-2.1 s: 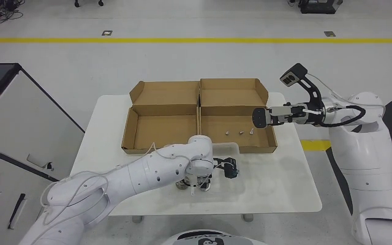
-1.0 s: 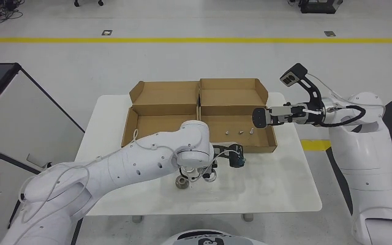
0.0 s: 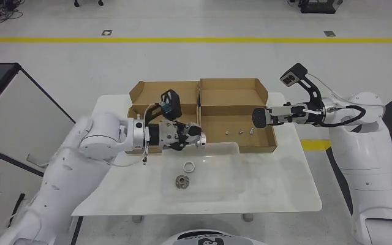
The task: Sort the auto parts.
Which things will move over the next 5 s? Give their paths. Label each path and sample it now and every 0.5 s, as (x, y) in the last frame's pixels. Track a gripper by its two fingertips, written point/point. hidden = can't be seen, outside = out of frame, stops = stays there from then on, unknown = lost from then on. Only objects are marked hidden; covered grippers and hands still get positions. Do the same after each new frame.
silver metal ring: (203, 140) (199, 139) (183, 123) (140, 102) (96, 94) (121, 98) (122, 93) (117, 91) (112, 88) (115, 81) (118, 67)
robot's left gripper: (202, 135)/(202, 135) (201, 132)/(201, 133) (196, 120)/(196, 121) (156, 89)/(155, 89) (96, 80)/(95, 81) (150, 91)/(150, 91) (120, 76)/(120, 77) (150, 87)/(149, 87) (118, 76)/(117, 77) (117, 76)/(117, 76) (133, 67)/(132, 67)

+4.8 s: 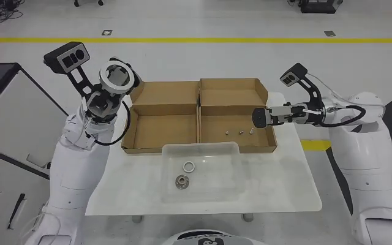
silver metal ring: (117, 77) (118, 57) (129, 68) (138, 80) (147, 91) (157, 97) (167, 110) (175, 119) (178, 123) (179, 126) (181, 128)
robot's left gripper: (128, 67)/(127, 67) (124, 51)/(124, 51) (137, 65)/(138, 65) (140, 81)/(140, 82) (141, 86)/(142, 86) (154, 94)/(155, 94) (166, 107)/(166, 107) (171, 116)/(172, 116) (176, 122)/(177, 122) (174, 125)/(174, 125) (169, 121)/(180, 129)

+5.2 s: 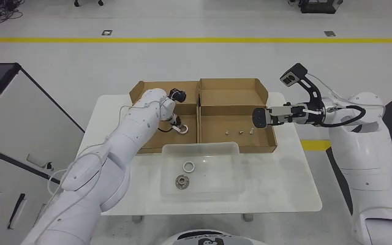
robot's left gripper: (162, 115)/(183, 127) (160, 92)/(182, 110) (160, 109)/(177, 140) (181, 132)/(189, 169) (186, 138)/(192, 176) (190, 149)/(194, 187) (188, 153)/(191, 190) (190, 156)/(192, 186) (188, 159)/(189, 172) (186, 158)/(188, 167) (184, 158)/(186, 167)

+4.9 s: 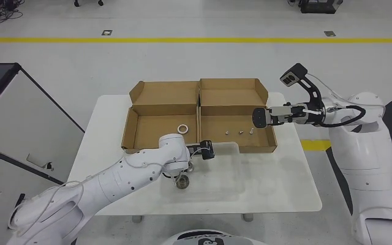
silver metal ring: (189, 167) (189, 170) (194, 176) (193, 176) (193, 175) (194, 174) (198, 169) (198, 160) (195, 146) (193, 141) (166, 126)
robot's left gripper: (184, 157)/(186, 166) (188, 159)/(189, 172) (193, 164)/(193, 178) (191, 165)/(192, 177) (191, 165)/(192, 177) (193, 169)/(193, 169) (197, 163)/(197, 164) (199, 155)/(199, 155) (199, 140)/(199, 141) (197, 135)/(197, 136) (190, 118)/(190, 118)

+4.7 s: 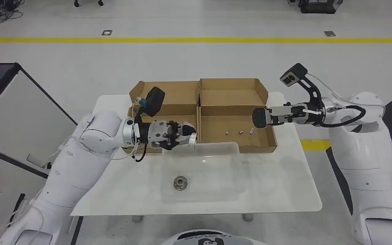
silver metal ring: (193, 140) (148, 116) (103, 92) (141, 98) (118, 98) (104, 97) (96, 94) (88, 92) (117, 89) (147, 87) (163, 93)
robot's left gripper: (197, 135)/(197, 136) (182, 109)/(182, 110) (95, 68)/(94, 68) (151, 88)/(150, 89) (132, 89)/(131, 89) (162, 97)/(161, 97) (127, 86)/(126, 87) (104, 80)/(103, 81) (133, 72)/(132, 72) (156, 69)/(156, 70) (157, 90)/(157, 90)

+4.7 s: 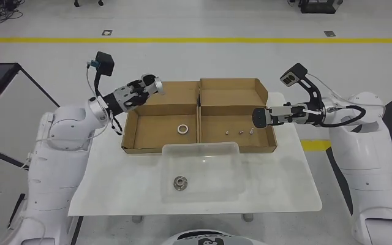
silver metal ring: (159, 86) (165, 97) (172, 109) (175, 117) (173, 121) (171, 126) (168, 124) (165, 123) hidden hidden hidden
robot's left gripper: (160, 81)/(160, 81) (159, 93)/(159, 93) (171, 104)/(171, 105) (176, 118)/(176, 118) (177, 121)/(178, 121) (171, 122)/(171, 122) (167, 122)/(168, 124) (163, 106)/(173, 124) (164, 92)/(177, 120) (173, 121)/(185, 154) (174, 121)/(185, 155)

